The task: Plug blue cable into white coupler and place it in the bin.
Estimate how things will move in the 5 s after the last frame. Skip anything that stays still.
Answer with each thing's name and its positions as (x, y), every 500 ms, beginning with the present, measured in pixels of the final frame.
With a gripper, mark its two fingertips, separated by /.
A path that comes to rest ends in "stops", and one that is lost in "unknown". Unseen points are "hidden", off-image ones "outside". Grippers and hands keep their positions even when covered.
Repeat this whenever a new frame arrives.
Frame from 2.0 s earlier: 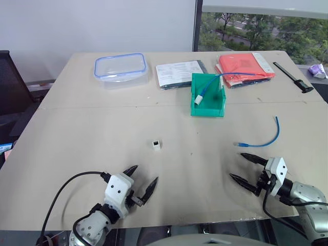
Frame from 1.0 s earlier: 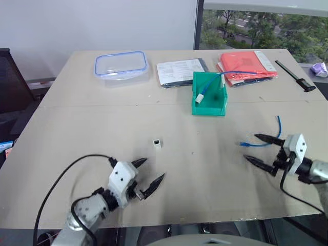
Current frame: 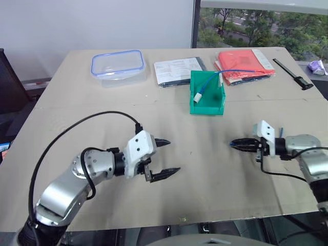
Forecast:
short blue network cable: (259, 142) (224, 134) (224, 134) (224, 134) (225, 134) (235, 134) (245, 133) (252, 132) (259, 125) (251, 123) (249, 124)
left gripper: (171, 142)/(180, 168) (178, 125)/(186, 151) (183, 129)/(192, 149) (194, 132)/(199, 149) (201, 139)/(203, 143) (210, 140)/(211, 143) (219, 141)/(220, 143) (219, 137)/(222, 140) (191, 115)/(198, 126) (151, 121)/(171, 130) (149, 133)/(171, 140)
right gripper: (231, 142)/(231, 146) (204, 128)/(202, 145) (234, 146)/(224, 164) (241, 149)/(228, 165) (241, 145)/(228, 162) (234, 140)/(228, 153) (228, 134)/(227, 143) (226, 128)/(228, 136) (234, 119)/(235, 126) (226, 119)/(227, 126) (224, 121)/(225, 127)

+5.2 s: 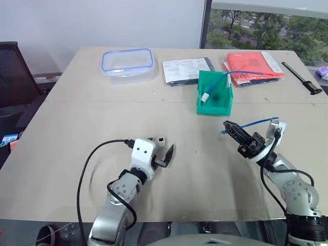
short blue network cable: (249, 125) (253, 125) (253, 124) (252, 122) (230, 112) (221, 110) (215, 112) (209, 114) (216, 91) (224, 67) (226, 77)
small white coupler: (161, 142) (161, 142) (160, 141) (162, 139) (187, 143) (194, 146) (195, 148) (194, 147) (196, 126) (202, 99) (208, 99)
left gripper: (152, 138)/(174, 144) (154, 139)/(176, 143) (153, 138)/(170, 139) (159, 136)/(167, 137) (188, 141)/(193, 147) (197, 145)/(200, 151) (198, 147)/(200, 152) (196, 145)/(199, 152) (186, 122)/(195, 136) (171, 93)/(188, 107) (166, 97)/(185, 108)
right gripper: (224, 122)/(225, 128) (227, 123)/(229, 129) (228, 123)/(230, 129) (225, 121)/(227, 128) (200, 128)/(199, 133) (193, 133)/(192, 138) (191, 137)/(191, 142) (187, 136)/(187, 141) (191, 111)/(190, 115) (204, 77)/(202, 80) (229, 79)/(222, 87)

